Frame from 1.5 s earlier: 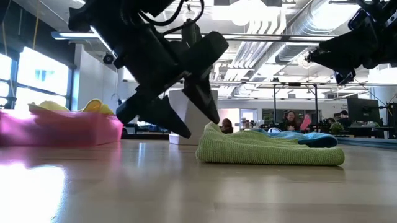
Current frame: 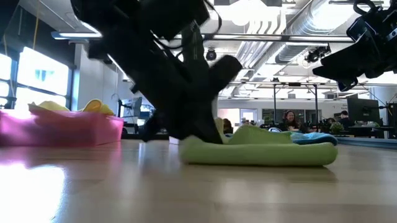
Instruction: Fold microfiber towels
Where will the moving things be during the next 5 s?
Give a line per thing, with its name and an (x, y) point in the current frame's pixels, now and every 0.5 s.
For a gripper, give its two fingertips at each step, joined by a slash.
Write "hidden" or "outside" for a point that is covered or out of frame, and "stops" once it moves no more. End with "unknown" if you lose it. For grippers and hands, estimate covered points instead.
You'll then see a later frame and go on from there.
green microfiber towel: (257, 149) (197, 126) (137, 102) (110, 87) (94, 89) (81, 96) (73, 102) (69, 103) (68, 103) (65, 103) (64, 103)
robot's left gripper: (220, 146)/(221, 146) (165, 93)/(166, 93) (119, 87)/(119, 87) (110, 72)/(110, 72) (84, 73)/(84, 73) (65, 90)/(65, 90) (69, 102)/(70, 104) (82, 77)/(90, 84) (95, 91)/(104, 98) (94, 83)/(101, 90) (73, 87)/(82, 96)

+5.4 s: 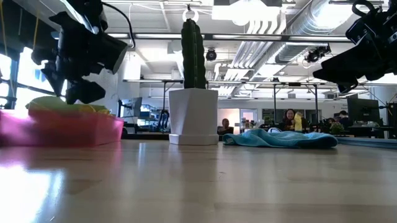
blue microfiber towel: (280, 139) (280, 139) (280, 139) (280, 139) (280, 139) (280, 139) (280, 139) (280, 139) (288, 142) stops
robot's left gripper: (57, 91)/(67, 100) (107, 77)/(118, 80) (172, 63)/(178, 57) (182, 57)/(188, 47) (189, 51)/(196, 41) (191, 58)/(199, 50) (191, 59)/(199, 51) (191, 59)/(199, 51) (193, 58)/(200, 47) (193, 56)/(198, 43) (193, 57)/(198, 44)
robot's right gripper: (321, 67)/(313, 75) (321, 67)/(313, 75) (321, 67)/(313, 75) (317, 65)/(311, 73) (308, 35)/(305, 49) (297, 68)/(300, 76) (298, 115)/(303, 119) (304, 138)/(310, 138) (292, 127)/(292, 138) (294, 128)/(289, 131) (310, 138)/(304, 134)

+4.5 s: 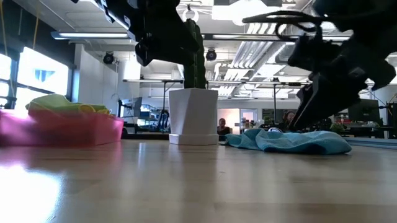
blue microfiber towel: (289, 142) (290, 142) (290, 142) (294, 125) (290, 108) (283, 106) (275, 108) (261, 102) (261, 102) (211, 100) (185, 102)
robot's left gripper: (193, 56)/(198, 43) (193, 57)/(198, 44) (192, 57)/(197, 44) (201, 55)/(202, 50) (247, 37)/(254, 31) (240, 42)/(251, 38) (223, 78)/(233, 79) (202, 114)/(211, 116) (207, 111)/(208, 111) (154, 6)/(154, 6) outside
robot's right gripper: (294, 128)/(289, 131) (310, 138)/(304, 134) (307, 152)/(304, 147) (295, 113)/(295, 113) (265, 42)/(265, 42) (257, 48)/(257, 48) (249, 52)/(249, 52) (240, 33)/(240, 33) (249, 39)/(249, 39) (260, 7)/(250, 17) outside/(213, 13)

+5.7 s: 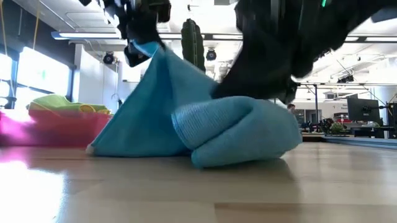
blue microfiber towel: (191, 119) (180, 122) (173, 123) (173, 124) (174, 124) (174, 124) (174, 124) (174, 124) (177, 120) (177, 113) (173, 88)
robot's left gripper: (168, 52)/(168, 52) (132, 69)/(132, 69) (122, 77)/(122, 77) (125, 77)/(125, 77) (125, 76)/(125, 76) (125, 76)/(125, 76) (125, 76)/(125, 76) (125, 76)/(125, 76) (125, 76)/(125, 76) (116, 71)/(116, 71) outside
robot's right gripper: (211, 93)/(217, 104) (205, 112)/(208, 108) (244, 110)/(241, 111) (237, 127)/(237, 119) (225, 124)/(225, 116) (207, 101)/(212, 101) (209, 126)/(218, 107) (238, 149)/(249, 125) (271, 125)/(274, 112) (284, 91)/(284, 91) (304, 57)/(304, 57)

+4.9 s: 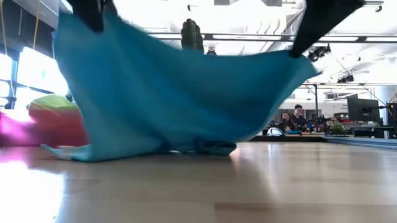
blue microfiber towel: (171, 93) (183, 68) (202, 71) (208, 90) (196, 125) (200, 132) (204, 138) (208, 144) (211, 144) (211, 146) (211, 148)
robot's left gripper: (100, 25)/(100, 25) outside outside (96, 48)/(96, 48) (23, 72)/(23, 72) (103, 102)/(103, 102) (109, 121)/(109, 121) (112, 119)/(112, 119) (123, 117)/(123, 117) (119, 119)/(116, 123) (106, 117)/(97, 121)
robot's right gripper: (293, 57)/(293, 57) outside outside (337, 71)/(337, 71) outside (302, 121)/(302, 121) (280, 141)/(280, 141) (279, 137)/(279, 137) (275, 136)/(275, 136) (274, 137)/(269, 133) (295, 100)/(292, 99)

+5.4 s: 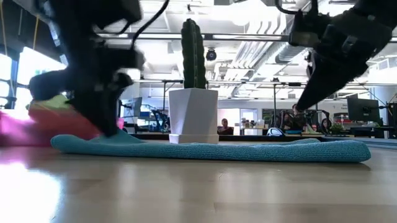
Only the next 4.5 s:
blue microfiber towel: (211, 150) (195, 152) (185, 153) (185, 153) (188, 152) (192, 151) (256, 142) (299, 131) (285, 128) (265, 129)
robot's left gripper: (114, 126)/(109, 128) (69, 146)/(65, 144) (81, 120)/(74, 117) (72, 133)/(66, 132) (72, 133)/(66, 131) (71, 133)/(65, 132) (46, 134)/(38, 131) (25, 133)/(13, 130) (18, 134)/(1, 131) (2, 134)/outside
robot's right gripper: (296, 109)/(296, 110) (315, 123)/(318, 126) (325, 138)/(331, 140) (303, 147)/(314, 154) (293, 149)/(302, 159) (299, 155)/(300, 155) (339, 142)/(339, 142) (341, 84)/(341, 84) (282, 96)/(282, 96) (235, 111)/(236, 111)

